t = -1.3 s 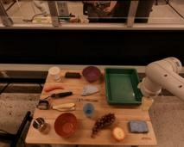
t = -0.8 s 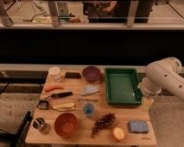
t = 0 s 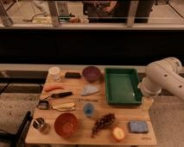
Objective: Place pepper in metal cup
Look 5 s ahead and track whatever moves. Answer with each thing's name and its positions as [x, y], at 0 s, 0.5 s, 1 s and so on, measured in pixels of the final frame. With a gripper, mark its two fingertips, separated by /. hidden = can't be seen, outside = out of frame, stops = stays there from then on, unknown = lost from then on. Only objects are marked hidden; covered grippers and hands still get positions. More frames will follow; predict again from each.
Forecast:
robot's right gripper: [144, 108]/[139, 87] [144, 108]/[139, 87] [144, 108]/[139, 87] [144, 108]/[139, 87] [142, 110]/[136, 89] [136, 116]/[129, 95] [126, 121]/[118, 99] [121, 124]/[113, 101] [114, 126]/[105, 104] [105, 127]/[96, 104] [100, 126]/[91, 104]

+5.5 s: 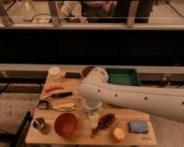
robot's right gripper: [93, 125]/[85, 103] [89, 123]/[81, 102] [76, 112]/[66, 95] [66, 103]/[56, 88] [63, 104]/[54, 89] [62, 102]/[53, 87] [61, 101]/[52, 86] [60, 100]/[52, 86] [61, 100]/[53, 86] [62, 100]/[56, 85] [63, 100]/[57, 86]

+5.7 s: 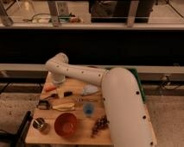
robot's right gripper: [60, 97]/[54, 83] [57, 95]/[50, 81] [55, 93]/[47, 79] [52, 92]/[44, 79] [50, 91]/[41, 78] [50, 91]/[42, 78] [50, 92]/[42, 79] [48, 93]/[42, 80] [48, 93]/[41, 80] [48, 93]/[43, 80] [49, 93]/[43, 82]

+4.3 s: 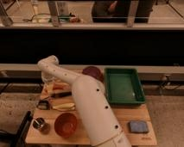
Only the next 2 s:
robot's right gripper: [48, 93]/[42, 80] [48, 93]/[43, 82] [48, 93]/[43, 82] [48, 91]/[45, 85] [48, 89]/[46, 87]

